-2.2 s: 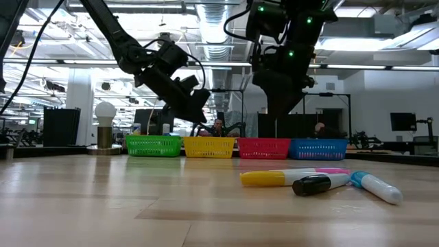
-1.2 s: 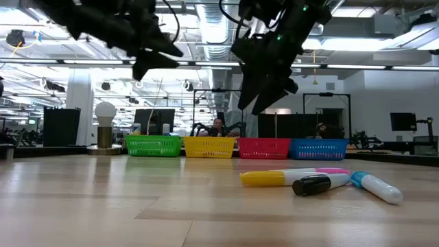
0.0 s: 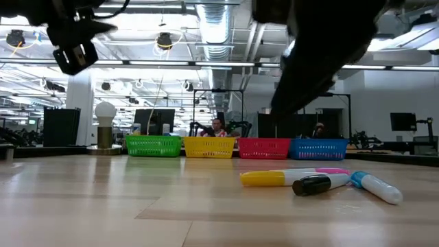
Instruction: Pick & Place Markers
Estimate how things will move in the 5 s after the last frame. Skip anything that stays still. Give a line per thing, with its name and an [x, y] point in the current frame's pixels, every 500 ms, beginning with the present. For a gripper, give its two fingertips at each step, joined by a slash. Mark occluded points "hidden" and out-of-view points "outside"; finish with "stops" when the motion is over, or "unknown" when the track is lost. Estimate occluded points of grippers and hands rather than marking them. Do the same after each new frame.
pink-capped marker: [309, 173] [309, 173] [309, 173] [308, 174] [308, 175] [308, 175] [314, 175] [320, 174] [312, 173] [236, 138] [213, 118]
yellow-capped marker: [283, 178] [284, 178] [285, 178] [306, 178] [333, 178] stops
robot's left gripper: [116, 27]/[109, 3] [119, 36]/[113, 13] [121, 37]/[115, 14] [121, 38]/[116, 15] [121, 38]/[116, 15] [121, 37]/[115, 14] [121, 36]/[116, 13] [122, 35]/[116, 11] [125, 34]/[120, 11] [140, 37]/[139, 16] [159, 57]/[162, 41]
robot's right gripper: [279, 111]/[275, 123] [273, 155]/[267, 155] [264, 157]/[256, 155] [265, 204]/[258, 198] [240, 159]/[234, 155] [305, 156]/[296, 153] [319, 157]/[306, 154] [331, 184]/[317, 179] [308, 181]/[306, 180] [235, 145]/[235, 145] [170, 70]/[171, 72]

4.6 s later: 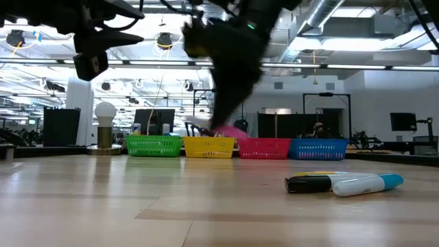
pink-capped marker: [218, 129] [212, 115] [206, 102] [208, 97] [214, 112] [217, 122] [218, 122] hidden hidden hidden hidden
robot's left gripper: [144, 40]/[143, 20] [160, 59]/[164, 43] [166, 62]/[171, 50] [176, 78]/[180, 69] [173, 100]/[178, 95] [180, 94]/[185, 88] [188, 84]/[192, 78] [204, 75]/[205, 65] [208, 43]/[209, 25] [193, 39]/[196, 21] [178, 28]/[173, 4]
robot's right gripper: [216, 130]/[217, 131] [167, 64]/[168, 67] [196, 90]/[197, 91] [207, 99]/[208, 99] [208, 99]/[209, 100] [212, 118]/[214, 119] [213, 120]/[218, 122] [237, 94]/[242, 102] [263, 52]/[260, 62] [337, 113]/[328, 119] [356, 140]/[342, 144]

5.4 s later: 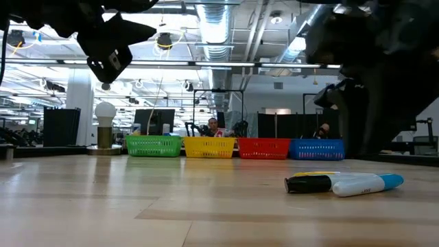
yellow-capped marker: [333, 178] [310, 166] [287, 153] [264, 141] [210, 71] [187, 40] [185, 38] [183, 37] [183, 42] [185, 50] [191, 79]
robot's left gripper: [155, 33]/[146, 6] [153, 39]/[144, 13] [157, 42]/[150, 18] [161, 42]/[156, 18] [173, 46]/[174, 21] [184, 53]/[187, 30] [189, 57]/[193, 36] [192, 45]/[193, 38] [192, 45]/[193, 39] [192, 50]/[193, 44] [193, 69]/[196, 63]
robot's right gripper: [366, 156]/[351, 158] [364, 198]/[350, 194] [349, 190]/[348, 190] [301, 150]/[301, 150] [220, 63]/[221, 64] [205, 43]/[206, 45] [205, 43]/[205, 45] [202, 41]/[203, 44] [201, 40]/[204, 45] [206, 41]/[210, 53] [267, 94]/[257, 98]

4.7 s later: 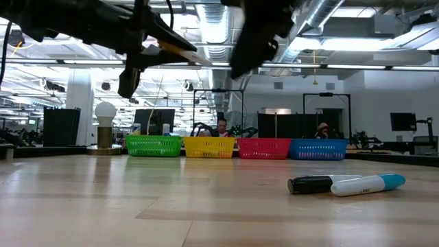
yellow-capped marker: [185, 54] [194, 96] [203, 139] [209, 165] [209, 165] [209, 165] [209, 165] [209, 165] [210, 164] [202, 163] [192, 154]
robot's left gripper: [193, 57]/[195, 50] [191, 75]/[194, 69] [202, 84]/[202, 84] [199, 101]/[198, 99] [207, 92]/[209, 89] [209, 83]/[217, 74] [211, 137]/[224, 132] [207, 151]/[221, 146] [201, 167]/[216, 164] [202, 175]/[209, 173] [204, 154]/[206, 154]
robot's right gripper: [230, 65]/[232, 78] [275, 112]/[265, 111] [296, 155]/[293, 152] [306, 167]/[305, 165] [305, 168]/[307, 165] [308, 168]/[311, 165] [331, 159]/[332, 154] [328, 134]/[329, 131] [325, 134]/[327, 130] stops

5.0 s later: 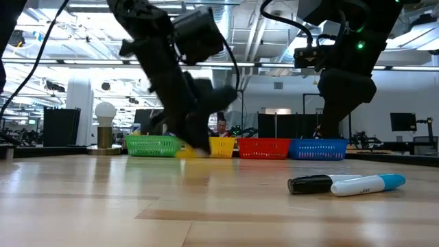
yellow-capped marker: [192, 154] [199, 99] [203, 113] [204, 128] hidden hidden hidden hidden hidden hidden hidden
robot's left gripper: [204, 154]/[206, 154] [206, 98]/[208, 98] [210, 104]/[212, 104] [210, 121]/[212, 121] [204, 124]/[208, 125] [214, 50]/[216, 46] [184, 8]/outside outside outside [145, 7]/outside [156, 10]/outside
robot's right gripper: [323, 133]/[324, 130] [304, 127]/[306, 123] [283, 128]/[289, 125] [277, 128]/[283, 127] [279, 129]/[284, 127] [280, 127]/[281, 123] [269, 106]/[268, 110] [259, 46]/[255, 62] [305, 113]/[289, 119] [308, 135]/[294, 136] [318, 174]/[302, 173]

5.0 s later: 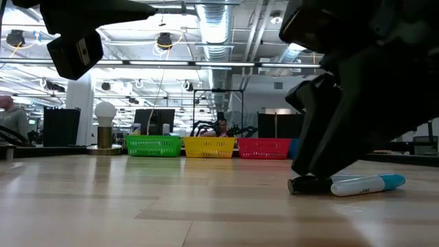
black-capped marker: [327, 184] [325, 181] [325, 178] [322, 177] [318, 174] [313, 169] [294, 155] [234, 97] [213, 86] [222, 106] [217, 108]
robot's left gripper: [156, 10]/outside [156, 10]/outside [156, 10]/outside [155, 9]/outside [153, 7]/outside [153, 20]/outside outside [176, 18]/outside [200, 62]/[202, 52] [169, 83]/[173, 76] [168, 86]/[171, 79]
robot's right gripper: [318, 174]/[302, 173] [292, 176]/[283, 174] [304, 191]/[295, 187] [300, 191]/[299, 190] [285, 174]/[284, 174] [278, 171]/[277, 171] [269, 161]/[269, 162] [201, 83]/[202, 85] [209, 89]/[210, 89] [214, 105]/[215, 105] [209, 108]/[210, 107]

